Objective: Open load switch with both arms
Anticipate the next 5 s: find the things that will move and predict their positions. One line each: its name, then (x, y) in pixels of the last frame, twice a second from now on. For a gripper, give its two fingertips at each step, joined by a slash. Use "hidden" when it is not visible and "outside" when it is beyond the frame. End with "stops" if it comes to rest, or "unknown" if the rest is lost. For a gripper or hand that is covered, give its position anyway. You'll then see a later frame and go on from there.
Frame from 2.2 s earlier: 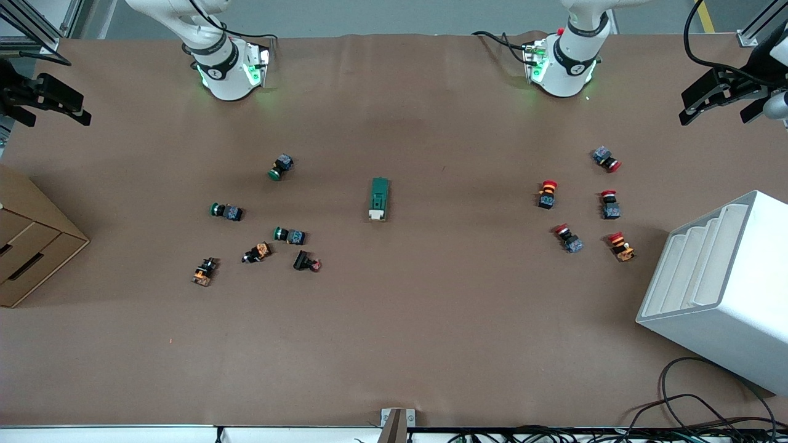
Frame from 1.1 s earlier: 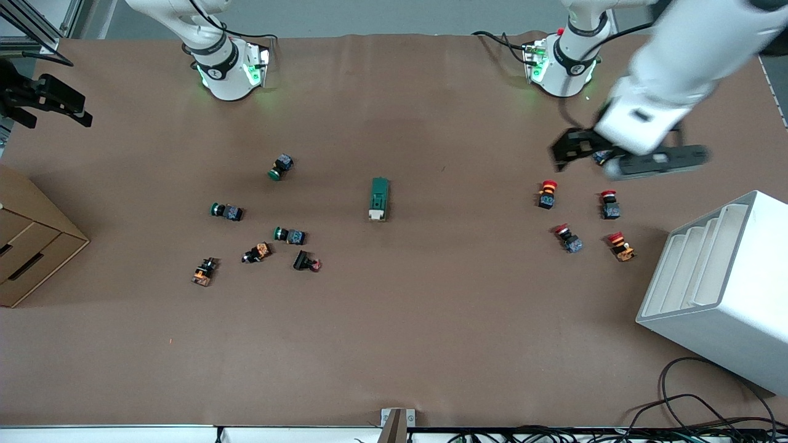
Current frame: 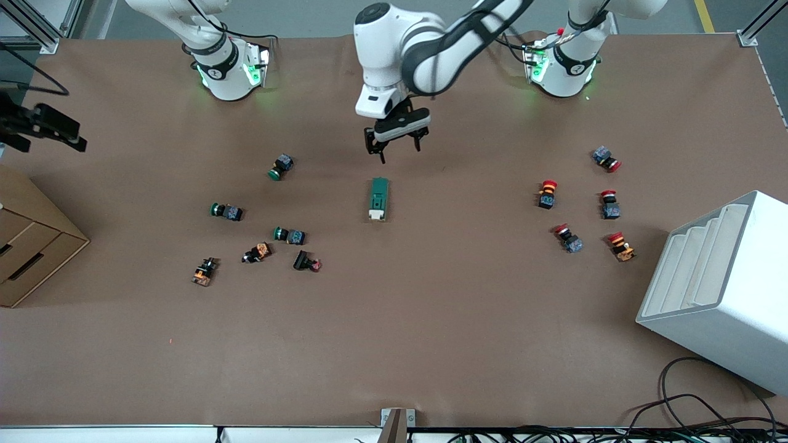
robot's left gripper: (384, 162)/(416, 150) (367, 161)/(397, 155) (374, 174)/(404, 170) stops
robot's right gripper: (31, 147)/(83, 146) (96, 175)/(143, 179) (200, 198)/(239, 214) (275, 200)/(301, 228) (344, 205)/(358, 236) (363, 201)/(372, 232) (368, 190)/(377, 221) (368, 189)/(377, 219) (367, 189)/(376, 219) (366, 175)/(376, 206) (366, 165)/(376, 195)

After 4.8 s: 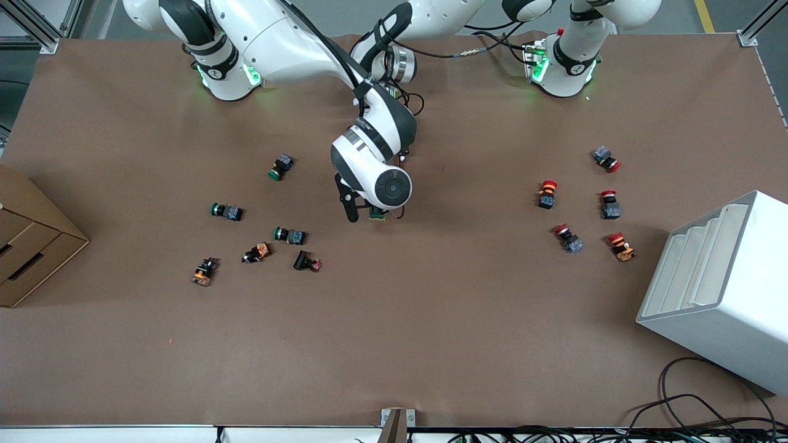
robot's right gripper: (366, 169)/(376, 199) (366, 164)/(376, 194) (364, 157)/(376, 187) (365, 153)/(377, 182) (363, 155)/(375, 184) (364, 155)/(376, 185) (364, 156)/(376, 184) (364, 156)/(376, 184) (364, 156)/(376, 184) (358, 165)/(374, 194) (303, 193)/(330, 219)

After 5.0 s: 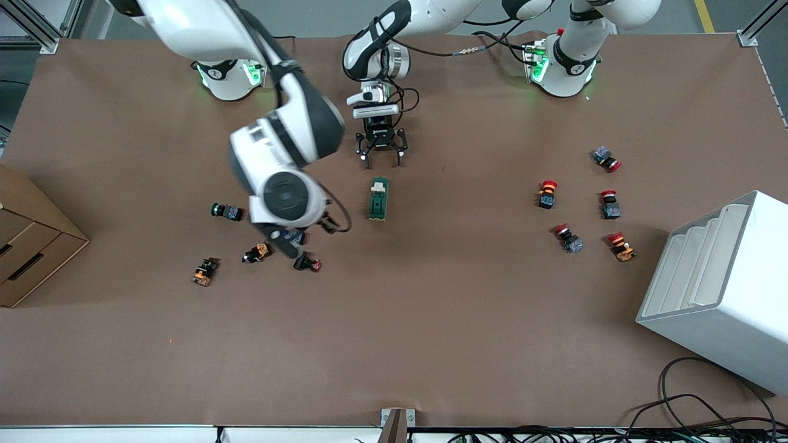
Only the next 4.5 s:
robot's left gripper: (369, 169)/(398, 166) (356, 179)/(387, 172) (368, 218)/(402, 203) (449, 257)/(487, 236) (525, 266)/(567, 245) (609, 218)/(660, 207) (657, 174)/(713, 170) (675, 132)/(731, 133) (670, 124)/(726, 125) (670, 114)/(727, 116)
robot's right gripper: (296, 195)/(324, 220) (214, 205)/(252, 223) (112, 213)/(156, 217) (58, 209)/(103, 209) (45, 194)/(91, 195) (41, 192)/(89, 191) (38, 182)/(87, 182) (41, 167)/(89, 166) (33, 133)/(83, 132) (29, 130)/(80, 129)

